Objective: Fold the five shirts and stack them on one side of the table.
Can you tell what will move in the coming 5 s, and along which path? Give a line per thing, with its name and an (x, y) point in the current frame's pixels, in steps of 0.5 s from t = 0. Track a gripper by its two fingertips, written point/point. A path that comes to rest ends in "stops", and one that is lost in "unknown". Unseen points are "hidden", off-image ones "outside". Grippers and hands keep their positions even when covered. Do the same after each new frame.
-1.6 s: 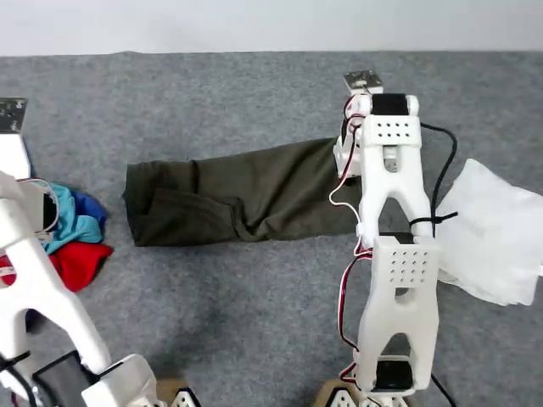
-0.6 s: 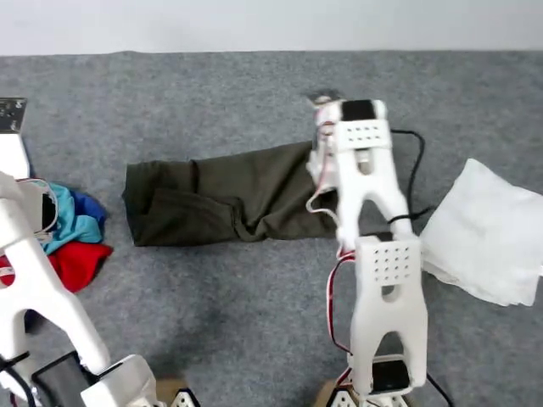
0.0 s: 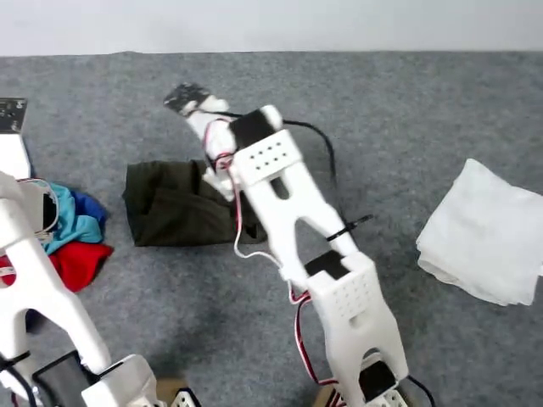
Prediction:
dark olive shirt: (210, 198) (200, 199) (190, 199) (184, 199) (184, 200) (182, 204) stops
left gripper: (44, 209)/(36, 209) (47, 216)/(39, 216) (51, 222)/(42, 222) (53, 226)/(44, 226) (53, 226)/(44, 226) (53, 226)/(44, 226) outside outside outside outside outside
right gripper: (230, 188)/(236, 184) (197, 192)/(202, 188) (163, 197)/(169, 192) (157, 197)/(168, 188) (215, 196)/(227, 186) (198, 226)/(207, 219) (183, 226)/(191, 217) (164, 232)/(170, 222) (139, 253)/(144, 244) (152, 236)/(157, 227) (189, 230)/(196, 223)

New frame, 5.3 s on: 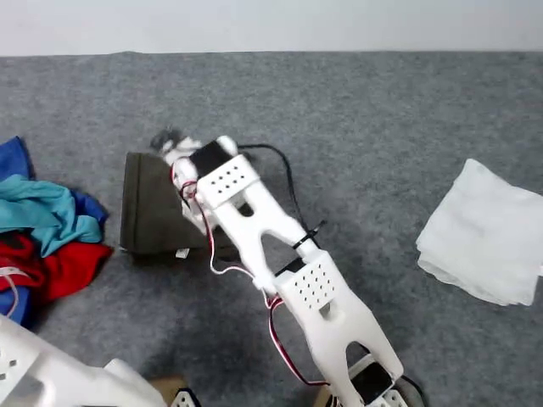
dark olive shirt: (186, 206) (186, 206) (188, 206) (190, 206) (238, 195) (285, 183) (285, 180) stops
right gripper: (204, 222)/(213, 216) (213, 198)/(238, 196) (214, 210)/(240, 208) (219, 207)/(230, 205) (275, 189)/(282, 185) (329, 169)/(335, 163) (324, 157)/(336, 147) (328, 144)/(347, 140) (321, 143)/(350, 151) (298, 154)/(329, 171) (297, 162)/(317, 174)

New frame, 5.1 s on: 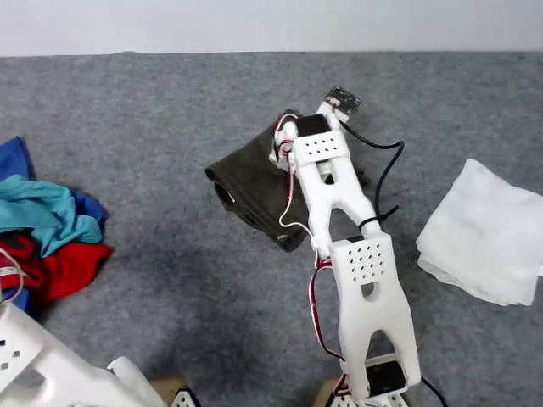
dark olive shirt: (287, 179) (294, 176) (327, 168) (406, 177) (463, 192) (470, 220) (479, 225) stops
right gripper: (299, 164)/(315, 174) (316, 162)/(323, 165) (347, 145)/(354, 148) (413, 151)/(420, 154) (477, 163)/(484, 168) (504, 189)/(511, 194) (517, 197)/(528, 205) (512, 194)/(527, 203) (447, 209)/(460, 214) (457, 196)/(469, 201) (505, 247)/(514, 254)

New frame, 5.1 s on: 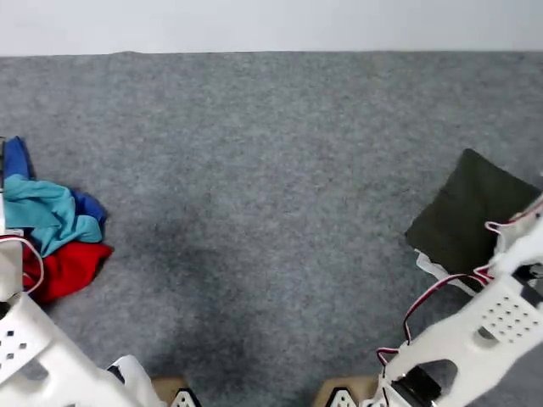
teal shirt: (41, 212) (41, 212) (41, 212) (41, 212) (40, 211) (111, 202) (181, 192) (219, 189) (207, 196) (194, 203) (192, 204)
left gripper: (16, 251)/(8, 251) (28, 250)/(18, 249) (31, 248)/(19, 246) outside outside outside outside (144, 93)/(137, 90) outside outside outside
right gripper: (516, 260)/(524, 269) (482, 250)/(490, 256) (446, 251)/(455, 254) (440, 265)/(448, 268) (439, 264)/(447, 267) (439, 264)/(447, 267) (439, 264)/(447, 267) (399, 266)/(408, 266) (300, 271)/(311, 265) (201, 277)/(215, 263) (193, 274)/(200, 267)

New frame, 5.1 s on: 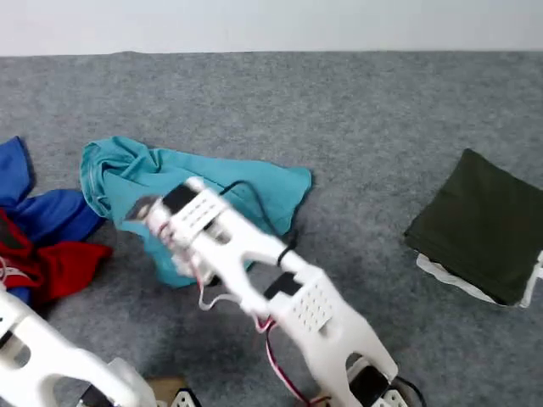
teal shirt: (193, 203) (192, 192) (227, 183) (263, 188) (270, 191) (271, 191) (271, 193) (270, 195) (270, 197) (264, 199) (264, 207)
left gripper: outside outside (36, 237)/(25, 236) (120, 228)/(110, 222) (158, 215)/(146, 206) (180, 201)/(164, 190) (182, 190)/(169, 181) (180, 180)/(171, 174) (177, 170)/(172, 167) (176, 164)/(166, 159) (188, 176)/(171, 167)
right gripper: (196, 273)/(201, 268) (238, 212)/(244, 208) (347, 161)/(353, 157) (402, 159)/(409, 156) (382, 188)/(393, 184) (346, 221)/(362, 215) (339, 231)/(354, 225) (339, 234)/(350, 229) (339, 237)/(347, 233) (345, 237)/(352, 234) (347, 237)/(355, 234)

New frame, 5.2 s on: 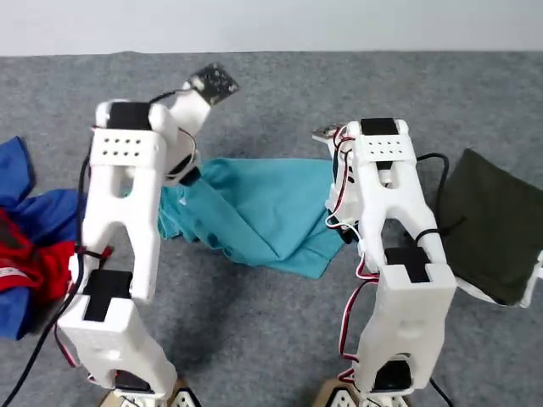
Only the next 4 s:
teal shirt: (265, 210) (260, 210) (257, 210) (255, 209) (252, 209) (251, 208) (244, 199) (208, 158) (216, 124)
left gripper: (193, 181)/(173, 170) (170, 193)/(156, 185) (159, 188)/(150, 182) (154, 171)/(149, 168) (140, 163)/(135, 160) (131, 170)/(126, 166) (123, 154)/(118, 150) (84, 74)/(78, 72) (56, 56)/(49, 54)
right gripper: (348, 237)/(356, 234) (348, 237)/(356, 234) (346, 240)/(357, 235) (334, 246)/(350, 238) (294, 261)/(313, 250) (284, 271)/(298, 260) (301, 247)/(308, 242) (335, 175)/(342, 170) (383, 108)/(390, 103)

